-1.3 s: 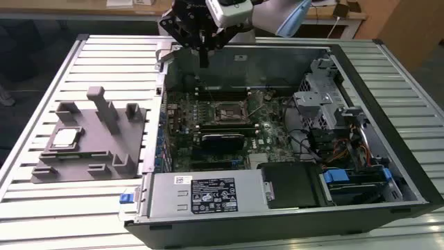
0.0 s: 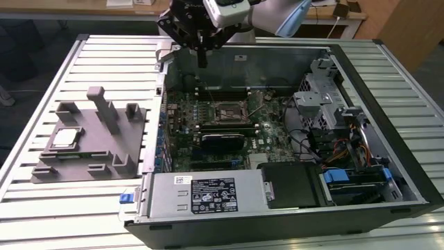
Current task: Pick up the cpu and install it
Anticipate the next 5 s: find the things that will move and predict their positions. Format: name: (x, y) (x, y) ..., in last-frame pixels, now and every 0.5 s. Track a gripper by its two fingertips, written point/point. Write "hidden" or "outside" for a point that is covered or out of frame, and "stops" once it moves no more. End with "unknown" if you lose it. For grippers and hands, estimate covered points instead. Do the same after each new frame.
gripper: (203, 71)/(203, 71) (200, 71)/(199, 71) (194, 71)/(193, 71) (187, 71)/(186, 71) (180, 71)/(180, 71) (174, 71)/(173, 71) (167, 71)/(166, 71) (160, 72)/(160, 71) (153, 72)/(153, 72) (146, 72)/(146, 72) (139, 72)/(139, 72)

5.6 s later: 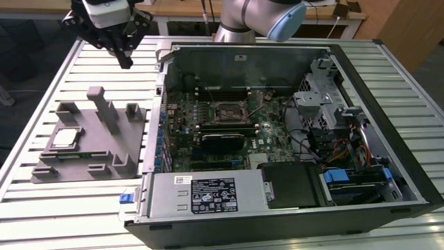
gripper: (131, 72)/(130, 72) (124, 73)/(124, 73) (117, 73)/(116, 73) (110, 74)/(110, 74) (103, 74)/(102, 74) (96, 75)/(96, 75) (90, 76)/(90, 76) (85, 78)/(85, 78) (82, 80)/(82, 80) (80, 82)/(79, 82) (78, 84)/(77, 84)

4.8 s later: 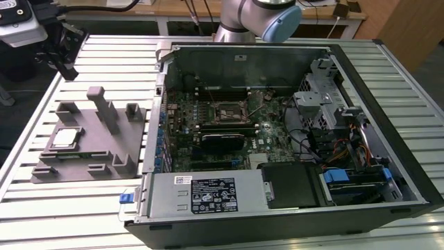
gripper: (78, 83)/(78, 83) (76, 86)/(76, 86) (74, 88)/(73, 88) (71, 90)/(70, 90) (68, 93)/(68, 93) (67, 96)/(67, 96) (66, 98)/(66, 98) (66, 100)/(65, 100) stops

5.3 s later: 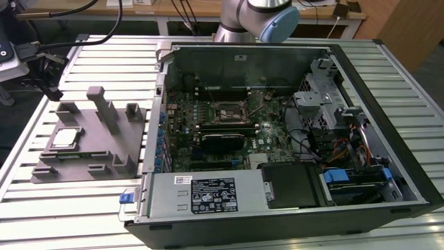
gripper: (64, 102)/(64, 102) (64, 103)/(64, 103) (64, 103)/(64, 103) (64, 105)/(64, 105) (65, 107)/(65, 107) (65, 109)/(65, 109) (64, 110)/(64, 110) (64, 112)/(64, 112) (64, 114)/(64, 114) (66, 117)/(65, 117) (66, 120)/(66, 120)

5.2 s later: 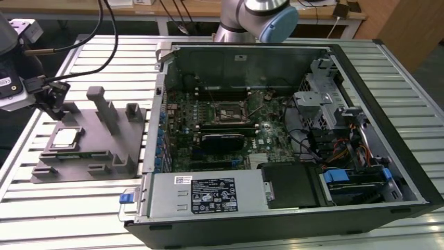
gripper: (66, 120)/(66, 120) (66, 123)/(66, 123) (66, 126)/(66, 126) (67, 129)/(67, 129) (69, 132)/(68, 132) (70, 133)/(69, 133) (69, 135)/(69, 135) (70, 136)/(70, 136) stops

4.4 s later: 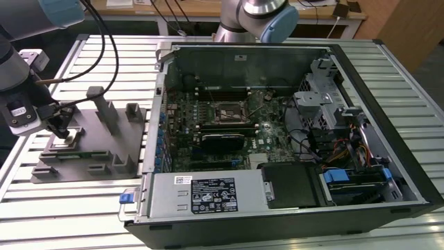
gripper: (71, 138)/(71, 138) (71, 138)/(71, 138) (71, 138)/(70, 138) (75, 138)/(67, 138) (78, 138)/(62, 138) (80, 137)/(60, 138) stops

